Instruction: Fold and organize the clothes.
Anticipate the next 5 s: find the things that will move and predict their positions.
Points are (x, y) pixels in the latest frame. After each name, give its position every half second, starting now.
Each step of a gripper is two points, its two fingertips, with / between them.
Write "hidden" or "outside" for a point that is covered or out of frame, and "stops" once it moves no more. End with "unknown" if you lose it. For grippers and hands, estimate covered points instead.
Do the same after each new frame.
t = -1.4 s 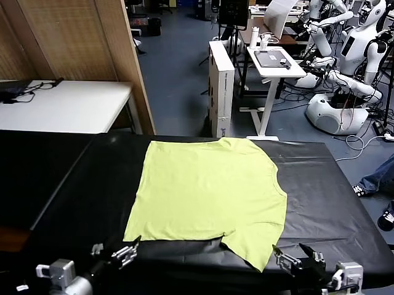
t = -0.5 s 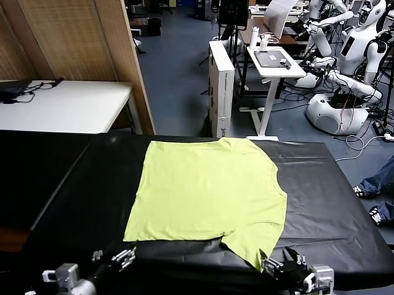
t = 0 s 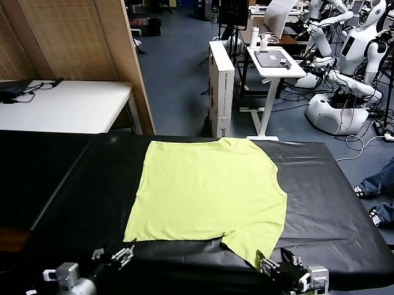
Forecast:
lime green t-shirt: (211, 195) (211, 199) (211, 203) (212, 206) (210, 196) (209, 187) (208, 184) stops
robot's left gripper: (116, 240)/(140, 239) (125, 240)/(136, 239) (126, 242)/(129, 241) (121, 241)/(124, 241) (125, 218)/(127, 217) (128, 204)/(130, 203) (127, 196)/(129, 195) (130, 194)/(132, 194) (117, 206)/(140, 202) (124, 214)/(146, 210) (125, 215)/(147, 212)
robot's right gripper: (279, 245)/(258, 246) (269, 246)/(267, 246) (279, 257)/(276, 258) (274, 237)/(272, 237) (270, 198)/(268, 198) (261, 185)/(259, 185) (263, 178)/(261, 178) (268, 182)/(256, 184) (295, 195)/(271, 200) (295, 205)/(273, 211) (286, 213)/(273, 217)

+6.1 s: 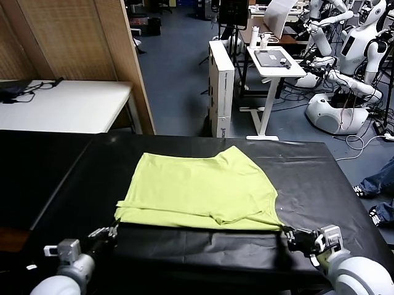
lime green t-shirt: (201, 194) (196, 204) (191, 208) stops
robot's left gripper: (121, 218)/(124, 217) (112, 230)/(115, 230) (104, 235)/(111, 235) (86, 240)/(114, 239) (107, 196)/(130, 193) (120, 168)/(140, 168) (123, 158)/(142, 158) (127, 160)/(146, 159) (130, 161)/(145, 161) (137, 162)/(139, 162) (134, 158)/(136, 158)
robot's right gripper: (281, 227)/(278, 228) (279, 242)/(276, 242) (284, 240)/(266, 246) (282, 216)/(258, 224) (273, 168)/(252, 174) (258, 159)/(240, 163) (257, 159)/(239, 163) (253, 161)/(235, 165) (249, 163)/(234, 167) (240, 160)/(238, 161) (244, 156)/(243, 157)

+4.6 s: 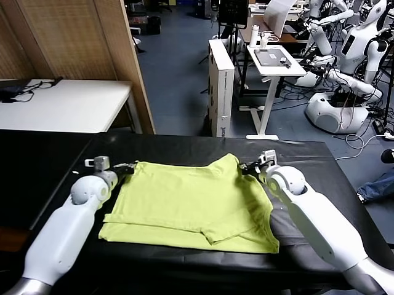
lime green t-shirt: (191, 208) (191, 209) (191, 210) (191, 215) (191, 221) (191, 222) (191, 222) (191, 222) (191, 221) (190, 220) (188, 217)
robot's left gripper: (137, 161)/(140, 161) (132, 158)/(134, 158) (118, 167)/(121, 167) (115, 190)/(117, 190) (110, 210)/(113, 210) (94, 210)/(119, 212) (100, 197)/(123, 196) (112, 197)/(133, 195) (120, 194)/(134, 193) (123, 191)/(125, 191) (110, 189)/(130, 187)
robot's right gripper: (240, 159)/(239, 159) (246, 158)/(244, 158) (258, 174)/(256, 175) (261, 210)/(259, 212) (260, 220)/(257, 221) (272, 194)/(251, 205) (271, 189)/(251, 195) (269, 192)/(252, 196) (261, 193)/(258, 194) (260, 190)/(258, 191) (270, 179)/(249, 184)

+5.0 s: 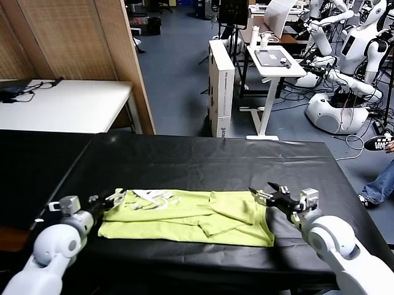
lime green t-shirt: (188, 217) (188, 217) (188, 217) (189, 217) (187, 217) (180, 216) (173, 215) (178, 215) (190, 216) stops
robot's left gripper: (110, 189)/(130, 187) (108, 204)/(128, 203) (108, 211)/(127, 209) (116, 215)/(134, 213) (123, 216)/(131, 214) (113, 208)/(116, 208) (100, 194)/(103, 194) (167, 199)/(171, 199) (204, 201)/(208, 201) (209, 206)/(213, 206) (208, 208)/(220, 209)
robot's right gripper: (270, 179)/(249, 184) (288, 175)/(266, 179) (294, 179)/(270, 182) (291, 176)/(268, 180) (288, 175)/(265, 179) (289, 175)/(266, 178) (290, 179)/(267, 182) (299, 193)/(274, 196) (301, 198)/(276, 201) (298, 200)/(273, 204) (288, 200)/(264, 206)

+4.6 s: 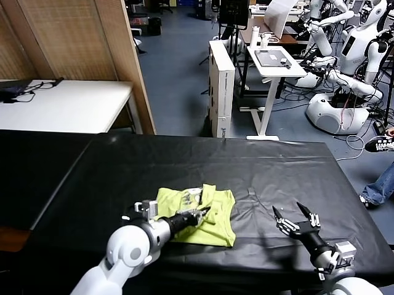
lime green t-shirt: (193, 217) (193, 217) (193, 218) (193, 218) (193, 218) (193, 218) (193, 218) (193, 218) (193, 218) (194, 218) (170, 215)
robot's left gripper: (210, 207)/(213, 208) (205, 207)/(222, 209) (169, 195)/(191, 197) (155, 199)/(177, 200) (152, 203)/(175, 204) (154, 203)/(176, 204) (154, 198)/(176, 200) (152, 199)/(172, 199) (152, 204)/(173, 203) (164, 206)/(167, 205) (141, 197)/(144, 197)
robot's right gripper: (296, 200)/(272, 204) (283, 201)/(260, 207) (249, 207)/(228, 221) (233, 198)/(212, 212) (223, 191)/(204, 206) (248, 184)/(228, 198) (255, 178)/(233, 190) (260, 174)/(237, 186) (261, 175)/(238, 187) (260, 175)/(237, 187) (264, 177)/(241, 188)

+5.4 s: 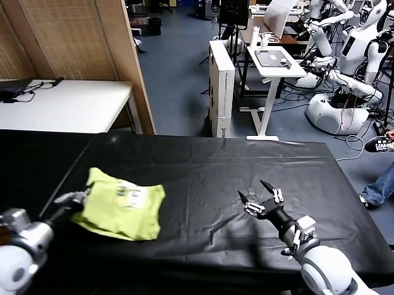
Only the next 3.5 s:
lime green t-shirt: (120, 208) (119, 194) (155, 209) (166, 214) (166, 214) (193, 211) (195, 211) (196, 211)
robot's left gripper: (96, 183)/(99, 183) (125, 170)/(127, 170) (191, 194)/(194, 194) (171, 196)/(193, 197) (158, 196)/(181, 197) (142, 194)/(165, 193) (132, 193)/(156, 191) (117, 192)/(142, 191)
robot's right gripper: (261, 179)/(238, 189) (261, 184)/(238, 195) (254, 190)/(231, 201) (231, 208)/(210, 215) (209, 211)/(195, 214) (228, 205)/(226, 205) (247, 195)/(232, 199) (276, 173)/(251, 181)

